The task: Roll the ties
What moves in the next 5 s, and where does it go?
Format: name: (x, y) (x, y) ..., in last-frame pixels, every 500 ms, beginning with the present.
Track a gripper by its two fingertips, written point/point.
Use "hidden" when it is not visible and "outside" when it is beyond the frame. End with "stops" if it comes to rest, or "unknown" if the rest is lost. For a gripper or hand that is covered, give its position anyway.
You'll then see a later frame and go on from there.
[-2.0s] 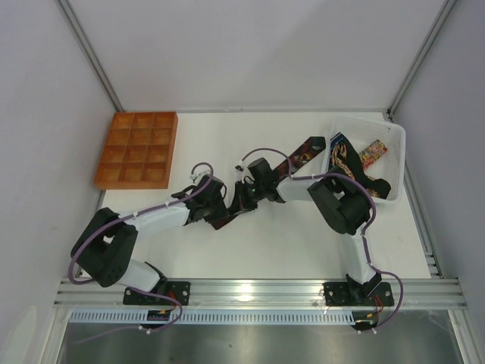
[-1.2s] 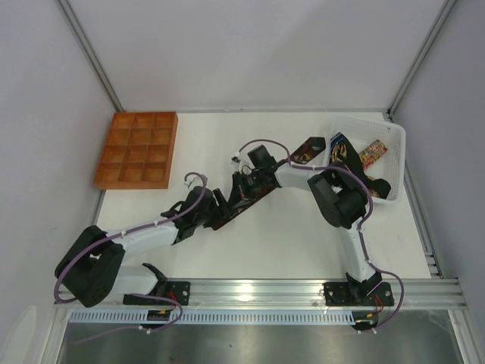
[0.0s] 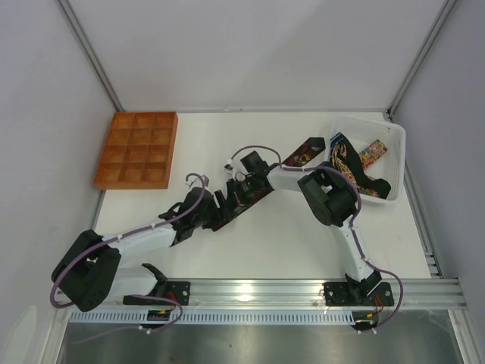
robot's left gripper: (219, 218)/(234, 213) (206, 207)/(230, 208) (206, 216)/(228, 225) (219, 211)/(232, 221) (226, 215)/(232, 220) (227, 214)/(232, 219) (226, 214)/(231, 217) (226, 214)/(231, 217) (226, 213)/(231, 217) (221, 209)/(236, 218) (203, 213)/(223, 209)
robot's right gripper: (224, 216)/(224, 216) (226, 215)/(226, 215) (229, 215)/(229, 215) (231, 214)/(231, 214) (232, 213)/(232, 213) (232, 210)/(232, 210) (232, 208)/(232, 208) stops

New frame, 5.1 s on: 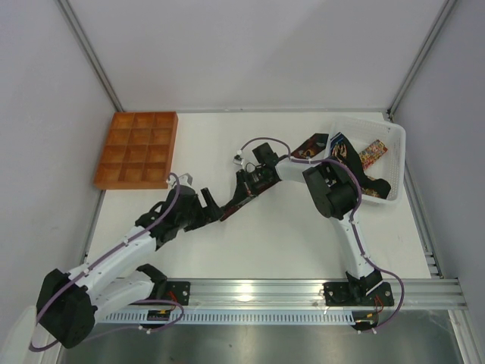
dark red patterned tie: (277, 174) (277, 174) (277, 174) (278, 173) (268, 181) (259, 189) (256, 191) stops
robot's left gripper: (203, 220)/(222, 212) (210, 222)/(224, 206) (216, 220)/(225, 208) (222, 213)/(224, 211) (209, 221)/(209, 221) (199, 235)/(199, 235) (197, 232)/(197, 232) (195, 226)/(195, 226) stops
robot's right gripper: (232, 206)/(232, 206) (232, 206)/(232, 206) (232, 206)/(232, 206) (233, 205)/(233, 205) (224, 214)/(224, 214) (213, 220)/(213, 220) (210, 226)/(210, 226) (207, 227)/(207, 227) (209, 226)/(209, 226) (208, 226)/(208, 226) (203, 226)/(203, 226)

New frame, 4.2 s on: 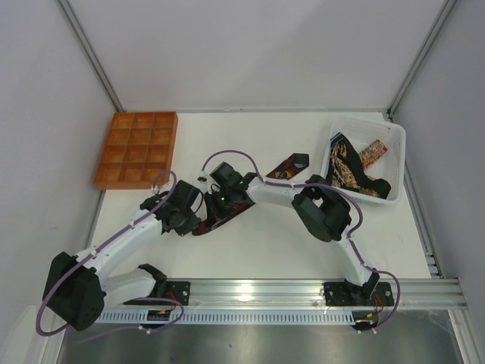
robot's left gripper: (193, 227)/(193, 227) (193, 228)/(193, 228) (194, 226)/(194, 226) (199, 224)/(199, 224) (202, 220)/(202, 220) (203, 219)/(203, 219) (209, 216)/(209, 216) (215, 215)/(215, 215) (218, 211)/(220, 211) (216, 208)/(236, 203) (218, 205)/(239, 201)
robot's right gripper: (208, 227)/(208, 227) (206, 225)/(206, 225) (199, 227)/(199, 227) (201, 227)/(201, 227) (206, 222)/(206, 222) (209, 222)/(209, 222) (209, 221)/(209, 221) (219, 217)/(219, 217) (235, 204)/(235, 204) (236, 204)/(236, 204) (232, 201)/(232, 201)

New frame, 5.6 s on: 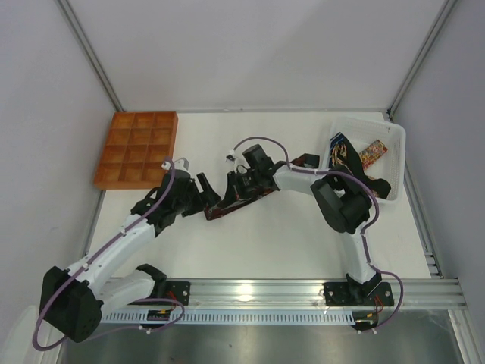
dark red patterned tie: (264, 187) (266, 185) (266, 185) (267, 185) (257, 190) (254, 194) (253, 197) (252, 201) stops
robot's left gripper: (201, 205)/(219, 198) (200, 221)/(216, 211) (205, 215)/(221, 205) (213, 208)/(215, 206) (201, 212)/(202, 212) (192, 212)/(193, 211) (194, 212)/(195, 212) (201, 212)/(203, 212) (198, 211)/(199, 211) (200, 207)/(201, 207) (205, 209)/(207, 209)
robot's right gripper: (222, 207)/(222, 207) (227, 206)/(227, 206) (228, 204)/(228, 204) (228, 204)/(228, 204) (226, 205)/(226, 205) (221, 210)/(221, 210) (219, 212)/(219, 212) (216, 214)/(216, 214) (212, 213)/(212, 213) (204, 211)/(204, 211) (205, 212)/(205, 212)

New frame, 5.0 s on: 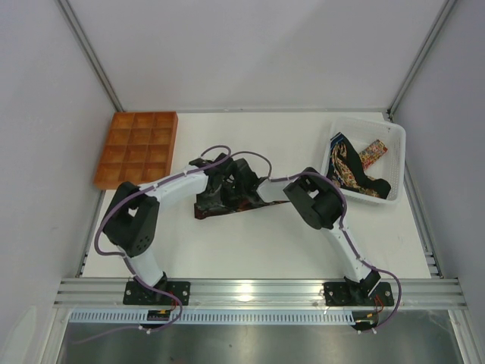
dark red patterned tie: (251, 202) (251, 202) (252, 201) (252, 201) (255, 204) (260, 206) stops
robot's left gripper: (205, 209)/(207, 209) (206, 209)/(216, 208) (206, 199)/(228, 196) (177, 187)/(198, 181) (174, 191)/(194, 186) (182, 184)/(205, 186) (207, 201)/(227, 217) (216, 214)/(231, 234) (216, 218)/(230, 238) (216, 219)/(229, 236) (216, 221)/(223, 229)
robot's right gripper: (205, 212)/(205, 212) (230, 197)/(230, 197) (236, 199)/(236, 199) (207, 184)/(207, 184) (208, 190)/(208, 190) (220, 209)/(220, 209) (248, 176)/(248, 176) (289, 175)/(289, 175) (288, 178)/(288, 178) stops

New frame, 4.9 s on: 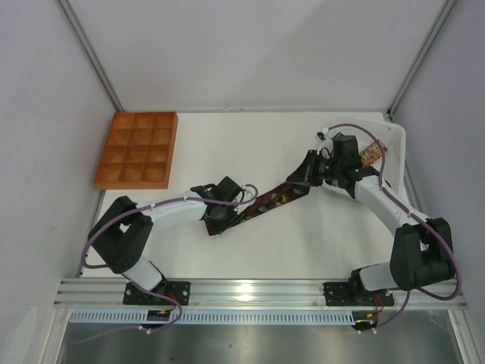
robot's left gripper: (217, 222)/(223, 230) (206, 217)/(219, 232) (202, 223)/(214, 235) (202, 221)/(215, 235) (193, 192)/(217, 203) (173, 219)/(193, 209) (188, 231)/(204, 218) (198, 226)/(212, 214) (205, 230)/(216, 218) (210, 229)/(220, 216) (214, 221)/(217, 218)
robot's right gripper: (287, 179)/(287, 179) (281, 182)/(281, 182) (279, 182)/(279, 182) (273, 185)/(273, 185) (250, 194)/(250, 194) (213, 211)/(213, 211) (218, 216)/(218, 216) (222, 215)/(222, 215) stops

